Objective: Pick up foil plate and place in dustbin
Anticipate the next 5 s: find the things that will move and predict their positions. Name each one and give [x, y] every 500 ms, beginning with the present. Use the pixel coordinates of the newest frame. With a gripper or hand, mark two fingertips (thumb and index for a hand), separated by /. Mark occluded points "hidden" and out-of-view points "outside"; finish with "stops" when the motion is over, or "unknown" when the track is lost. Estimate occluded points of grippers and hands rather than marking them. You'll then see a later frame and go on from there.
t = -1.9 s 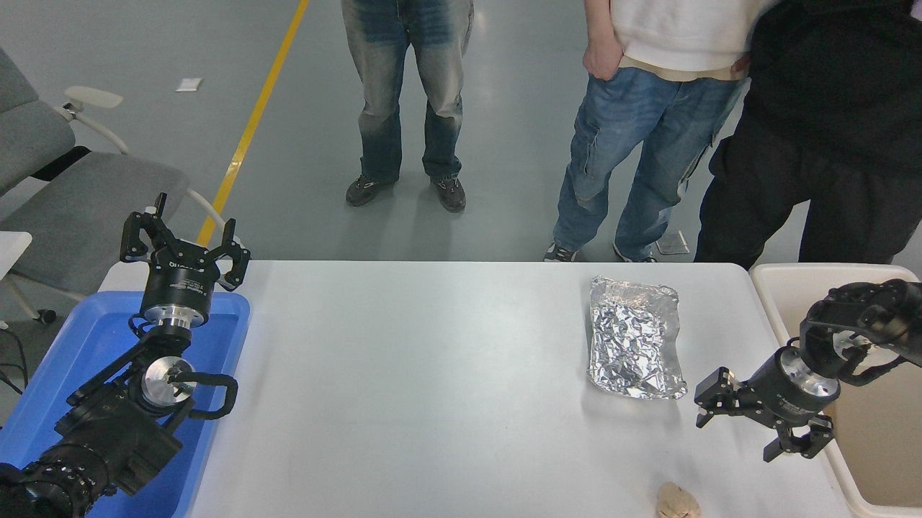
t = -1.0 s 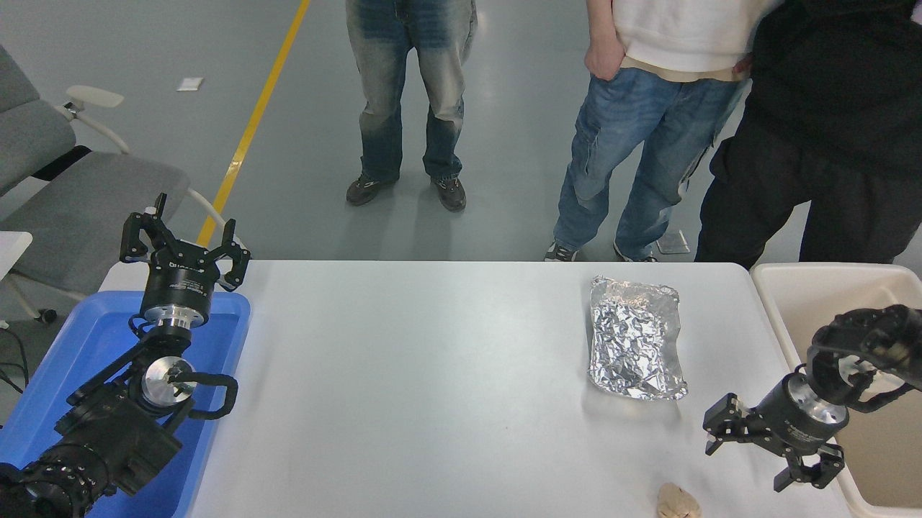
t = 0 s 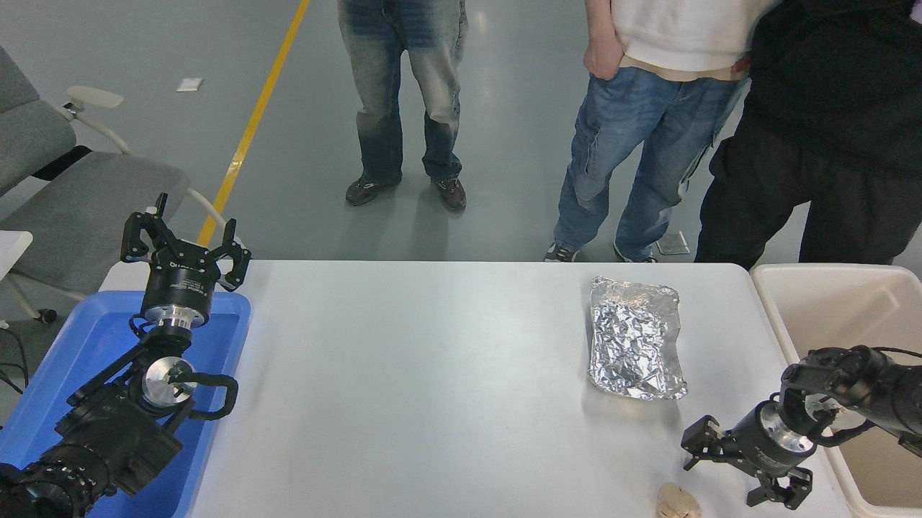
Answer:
grey and white office chair: [65, 194] [66, 191] [72, 174] [60, 163] [47, 157] [43, 153] [42, 155] [52, 152] [61, 156] [78, 166] [102, 177]
left hand: outside outside [35, 1]/[48, 4] [49, 18]/[68, 20] [58, 36]/[66, 43] [53, 48]/[40, 63] [28, 51]/[13, 65] [32, 29]/[22, 40] outside [51, 31]/[63, 22] [163, 45]/[179, 47]
robot's right gripper: [694, 472]/[755, 507] [702, 457]/[763, 492] [743, 420]/[813, 456] [778, 333]/[857, 365] [809, 268]/[900, 297] [803, 253]/[895, 281] [722, 250]/[796, 264] [663, 296]/[724, 302] [646, 326]/[696, 332] [663, 342]/[681, 346] [675, 346]/[675, 346]

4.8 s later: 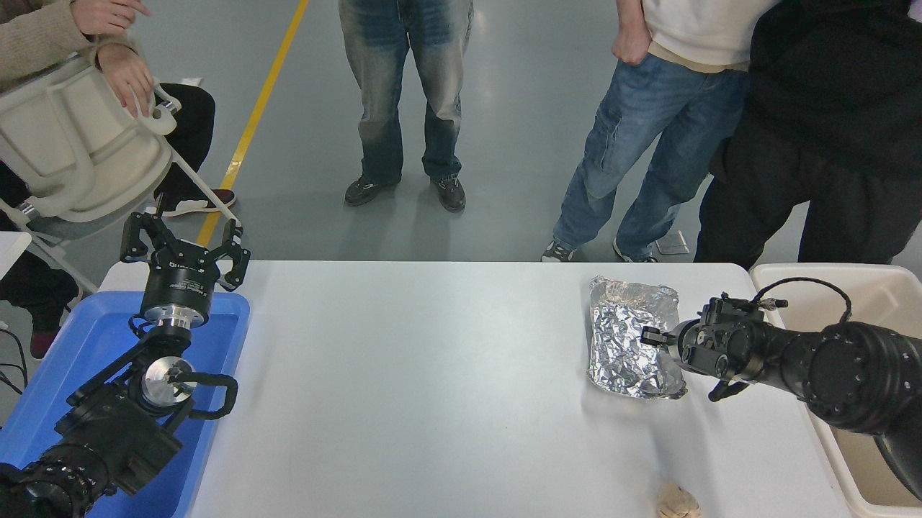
aluminium foil plate: [635, 340] [638, 335] [668, 324] [687, 282] [717, 235] [772, 226] [875, 255] [900, 319] [880, 366] [849, 413] [827, 425]
grey and white office chair: [91, 174] [122, 181] [145, 181] [160, 181] [163, 181] [171, 180] [175, 172] stops
left hand: [132, 19]/[150, 13] [214, 89]/[228, 104] [253, 93]/[269, 108] [270, 96]/[283, 110] [271, 95]/[285, 108] [244, 80]/[257, 82] [138, 102]/[134, 126] [147, 107]/[145, 131] stops
right hand: [153, 86]/[148, 114] [203, 119]/[197, 142] [237, 125]/[233, 149] [251, 129]/[247, 152] [241, 131]/[233, 154] [236, 132]/[225, 155] outside outside outside outside outside
robot's right gripper: [674, 346]/[674, 346] [677, 347]/[677, 347] [716, 328]/[716, 328] [735, 288]/[735, 288] [769, 238]/[769, 238] [821, 233]/[821, 233] outside outside outside outside outside

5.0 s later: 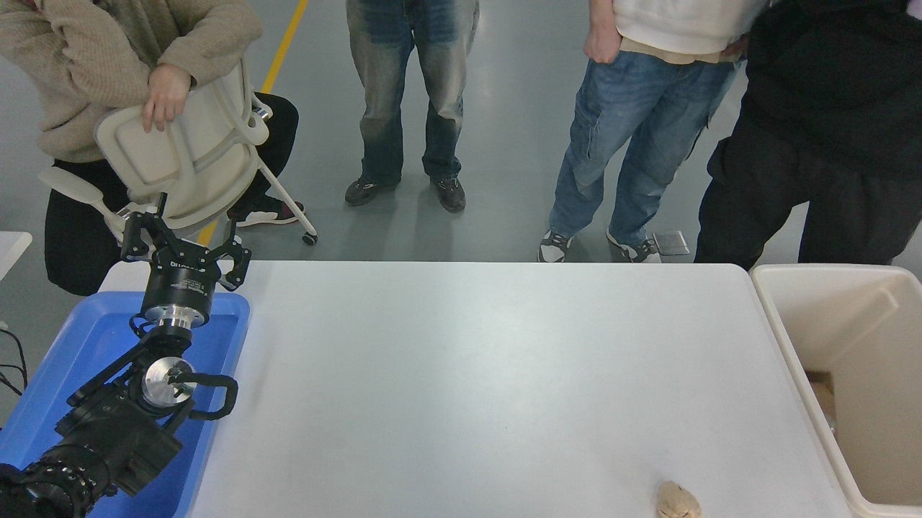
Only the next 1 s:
grey and white office chair: [176, 170] [176, 170] [155, 167]
left hand: [148, 105]/[145, 131] [150, 108]/[148, 134] [129, 101]/[130, 125]
robot's right gripper: outside [845, 293]/[907, 334] [715, 243]/[785, 267]

